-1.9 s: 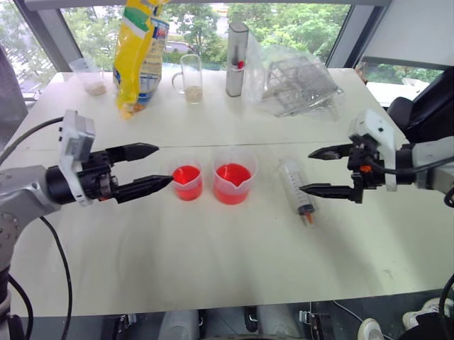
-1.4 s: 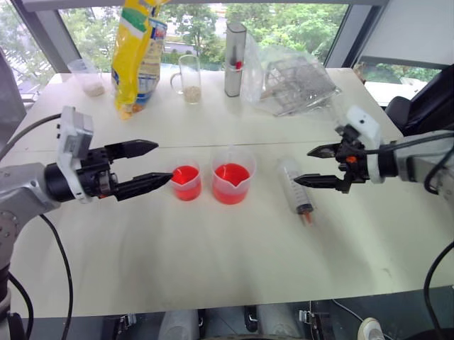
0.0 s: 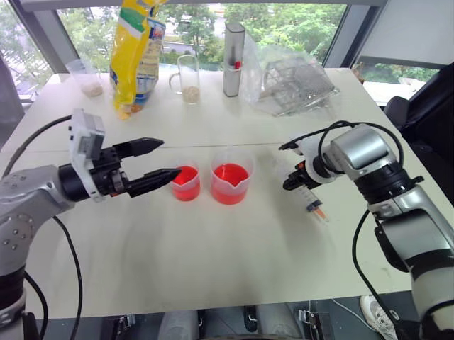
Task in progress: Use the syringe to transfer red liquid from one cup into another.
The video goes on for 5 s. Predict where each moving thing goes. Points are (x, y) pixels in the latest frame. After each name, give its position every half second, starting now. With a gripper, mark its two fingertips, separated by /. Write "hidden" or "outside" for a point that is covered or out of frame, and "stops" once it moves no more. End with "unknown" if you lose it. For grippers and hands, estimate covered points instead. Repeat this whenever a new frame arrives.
clear plastic syringe: (298, 186) (284, 123) (256, 98) (225, 136) (221, 147) (222, 150) (222, 152) (224, 151) (226, 149) stops
left gripper: (164, 142)/(182, 170) (162, 121)/(178, 150) (173, 98)/(185, 127) (200, 87)/(209, 119) (214, 96)/(221, 128) (214, 107)/(222, 138) (216, 116)/(222, 132) (220, 118)/(225, 126) (222, 115)/(227, 122) (223, 112)/(228, 119) (223, 109)/(228, 115)
right gripper: (294, 177)/(283, 186) (283, 110)/(267, 124) (257, 83)/(239, 99) (226, 125)/(210, 141) (221, 137)/(206, 154) (223, 142)/(208, 158) (224, 144)/(209, 160) (226, 144)/(211, 159) (228, 143)/(213, 158) stops

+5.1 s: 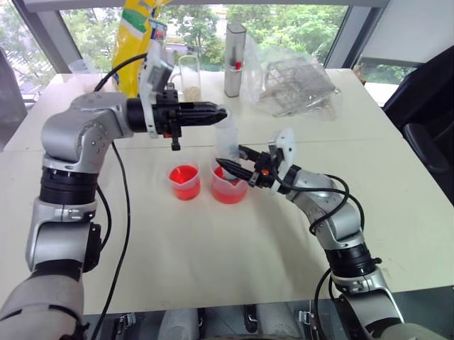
clear plastic syringe: (228, 147) (227, 136) (220, 91) (189, 91) (152, 106) (154, 117) (163, 127) (164, 131) (165, 135) (167, 134) (168, 133)
left gripper: (223, 108)/(228, 115) (207, 102)/(216, 124) (182, 89)/(194, 117) (174, 79)/(188, 108) (171, 69)/(186, 101) (151, 79)/(170, 113) (126, 74)/(149, 110) (138, 81)/(154, 103) (149, 88)/(158, 95) (151, 90)/(160, 97) (154, 90)/(163, 97)
right gripper: (229, 144)/(215, 159) (230, 135)/(215, 150) (224, 92)/(205, 110) (194, 92)/(173, 109) (158, 104)/(137, 120) (157, 112)/(139, 128) (165, 119)/(149, 137) (166, 124)/(150, 141) (167, 128)/(151, 146) (168, 126)/(152, 143) (168, 121)/(152, 139)

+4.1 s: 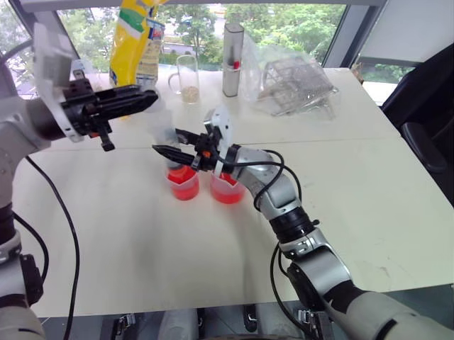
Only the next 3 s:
clear plastic syringe: (165, 135) (167, 134) (169, 132) (169, 123) (172, 98) (221, 110) (276, 159)
left gripper: (149, 89)/(158, 96) (152, 90)/(161, 97) (155, 90)/(164, 97) (154, 65)/(172, 87) (122, 82)/(145, 105) (151, 100)/(173, 127) (173, 110)/(193, 140)
right gripper: (167, 129)/(152, 147) (168, 125)/(152, 142) (168, 120)/(152, 138) (169, 111)/(151, 129) (174, 85)/(153, 102) (223, 94)/(205, 109) (275, 141)/(262, 155)

